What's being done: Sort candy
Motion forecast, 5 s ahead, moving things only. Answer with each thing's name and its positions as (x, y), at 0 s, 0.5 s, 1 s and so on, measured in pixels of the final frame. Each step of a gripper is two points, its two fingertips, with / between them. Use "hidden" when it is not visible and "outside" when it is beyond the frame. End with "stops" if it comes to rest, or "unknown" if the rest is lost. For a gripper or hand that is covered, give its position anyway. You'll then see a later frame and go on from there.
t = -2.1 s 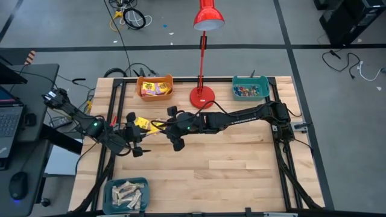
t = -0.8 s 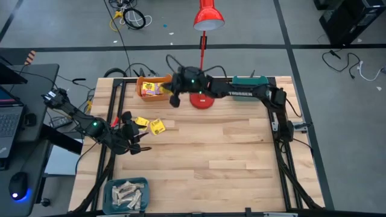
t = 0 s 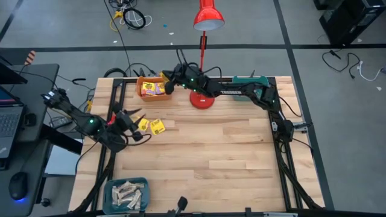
yellow candy packet: (165, 78) (163, 84) (163, 86) (164, 86) (164, 87) (165, 88) stops
robot's left gripper: (142, 110)/(146, 115) (137, 102)/(142, 107) (138, 103)/(142, 108) (138, 103)/(143, 108) (138, 103)/(143, 108) (146, 118)/(148, 124) (149, 126)/(152, 131) (155, 128)/(158, 132) (161, 128)/(164, 133) stops
robot's right gripper: (163, 71)/(163, 71) (161, 77)/(161, 77) (162, 79)/(162, 79) (164, 81)/(164, 81) (164, 83)/(166, 81) (159, 90)/(160, 87) (172, 103)/(172, 102) (190, 117)/(190, 117) (211, 119)/(211, 118) (214, 118)/(215, 116) (213, 117)/(213, 115)

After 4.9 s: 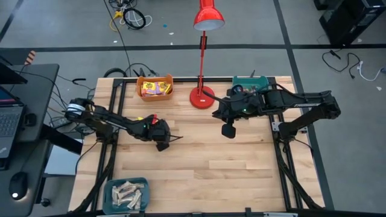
yellow candy packet: hidden (157, 125) (162, 126) (163, 128) (163, 111) hidden hidden hidden hidden hidden (158, 89)
robot's left gripper: (161, 128)/(164, 134) (162, 130)/(162, 130) (165, 133)/(165, 133) (163, 123)/(163, 123) (159, 126)/(159, 126) (159, 90)/(159, 90) (156, 89)/(156, 89) (158, 85)/(158, 85) (160, 84)/(160, 84) (160, 85)/(162, 86) (153, 101)/(155, 103)
robot's right gripper: (213, 117)/(213, 116) (213, 117)/(213, 115) (213, 118)/(213, 117) (212, 122)/(212, 121) (194, 124)/(194, 122) (195, 125)/(195, 124) stops

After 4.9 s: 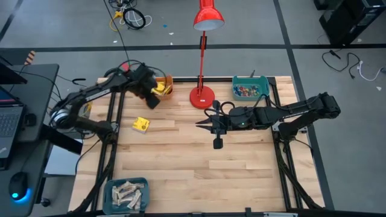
yellow candy packet: (141, 125) (141, 125) (141, 125) (141, 125) hidden hidden hidden hidden hidden (171, 138) (171, 138)
robot's left gripper: (155, 95)/(157, 98) (151, 115)/(153, 118) (146, 122)/(148, 126) (144, 125)/(146, 128) (143, 126)/(146, 128) (143, 125)/(147, 129) (143, 126)/(147, 129) (145, 127)/(146, 128) (152, 127)/(152, 127) (161, 126)/(161, 126) (167, 136)/(167, 136)

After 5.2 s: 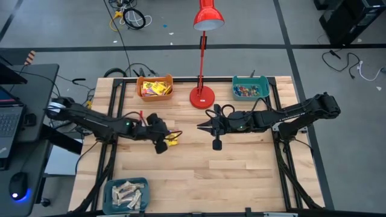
yellow candy packet: (171, 139) (172, 139) (172, 138) (173, 137) (175, 137) (176, 135) (176, 125) (177, 116) (166, 93) (153, 86) (150, 87)
robot's left gripper: (170, 132)/(170, 134) (170, 128)/(172, 133) (171, 127)/(173, 133) (172, 129)/(173, 133) (173, 132)/(173, 132) (176, 131)/(176, 131) (182, 129)/(182, 129) (179, 116)/(179, 116) (160, 91)/(160, 91) (149, 82)/(149, 82) (147, 84)/(147, 84)

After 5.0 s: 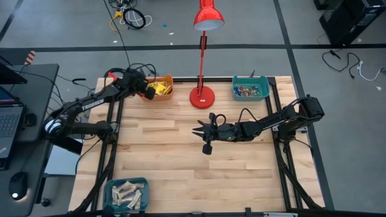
teal basket of white-wrapped candy: (126, 196) (126, 196) (126, 196) (126, 196) (126, 196) (126, 196) (126, 196) (126, 196) (125, 195) (129, 191) (132, 188)
robot's left gripper: (147, 84)/(147, 84) (145, 83)/(147, 84) (144, 82)/(148, 84) (152, 87)/(154, 89) (159, 114)/(160, 117) (154, 132)/(154, 132) (144, 158)/(144, 158) (129, 185)/(129, 185) (135, 182)/(135, 182) (140, 182)/(140, 182) (149, 174)/(149, 174)
robot's right gripper: (192, 132)/(193, 130) (192, 132)/(193, 130) (192, 132)/(193, 130) (192, 130)/(193, 128) (192, 130)/(193, 128) (192, 129)/(193, 127) (188, 122)/(188, 122) (189, 122)/(189, 122) stops

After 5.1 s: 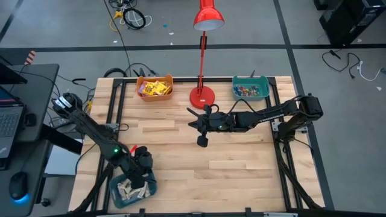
teal basket of white-wrapped candy: (133, 187) (144, 177) (148, 173) (151, 171) (153, 169) (159, 169) (165, 170) (171, 171) (182, 169) (188, 168) (191, 166)
robot's left gripper: (151, 172)/(151, 172) (158, 160)/(158, 160) (169, 151)/(169, 151) (163, 153)/(163, 153) (131, 151)/(131, 151) (131, 156)/(131, 156) (139, 169)/(139, 169) (148, 180)/(148, 180) (165, 175)/(165, 175) (173, 177)/(173, 177) (175, 166)/(175, 166)
robot's right gripper: (188, 125)/(188, 125) (194, 121)/(194, 121) (207, 119)/(207, 119) (211, 121)/(211, 121) (211, 123)/(211, 123) (211, 124)/(211, 124) (211, 125)/(211, 125) (211, 128)/(211, 128) (211, 131)/(211, 131) (212, 135)/(212, 135) (209, 168)/(209, 168)

